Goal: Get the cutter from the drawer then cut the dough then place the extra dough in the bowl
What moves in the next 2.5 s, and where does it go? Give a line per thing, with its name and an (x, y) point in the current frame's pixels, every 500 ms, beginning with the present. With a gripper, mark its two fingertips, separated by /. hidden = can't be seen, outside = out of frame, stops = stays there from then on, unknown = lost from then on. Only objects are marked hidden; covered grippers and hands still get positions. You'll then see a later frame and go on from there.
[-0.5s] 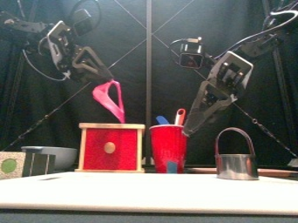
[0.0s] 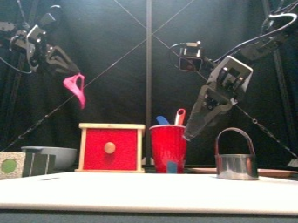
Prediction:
pink dough: (76, 89) (57, 119) (42, 148) hidden hidden hidden
left gripper: (80, 73)/(78, 75) (64, 100)/(62, 102) (60, 114)/(57, 117) (65, 110)/(60, 116) (81, 80)/(79, 88) (87, 62)/(88, 71)
right gripper: (183, 137)/(188, 140) (183, 137)/(189, 141) (184, 140)/(189, 143) (184, 142)/(189, 145) (169, 122)/(173, 126) (151, 98)/(154, 103)

